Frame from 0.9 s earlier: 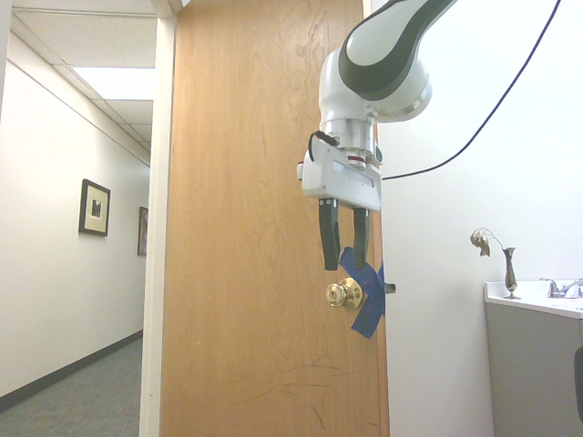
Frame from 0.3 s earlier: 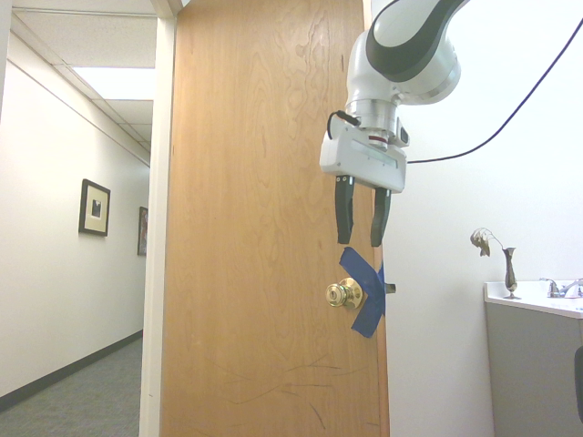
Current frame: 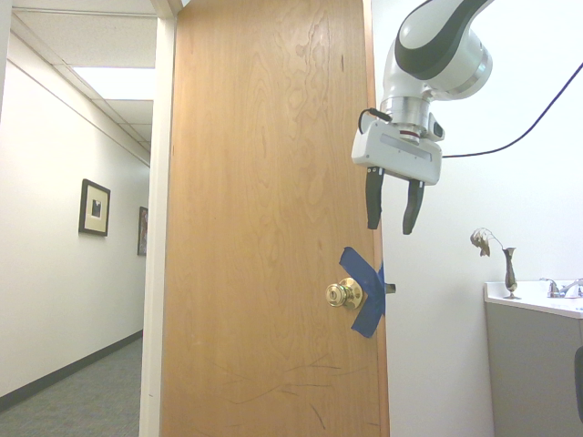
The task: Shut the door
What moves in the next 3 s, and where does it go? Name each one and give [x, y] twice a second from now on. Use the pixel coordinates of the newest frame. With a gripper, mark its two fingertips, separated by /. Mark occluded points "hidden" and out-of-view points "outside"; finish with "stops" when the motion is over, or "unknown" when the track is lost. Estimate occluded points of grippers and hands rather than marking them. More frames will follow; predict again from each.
wooden door: [274, 223] [274, 223] [274, 223] [265, 223] [219, 223] [89, 221] [91, 221]
robot gripper: [373, 229]/[406, 234] [408, 243]/[443, 248] [409, 256]/[443, 260] [373, 261]/[406, 266] [269, 263]/[306, 266] [93, 260]/[148, 261] [114, 212]/[165, 219]

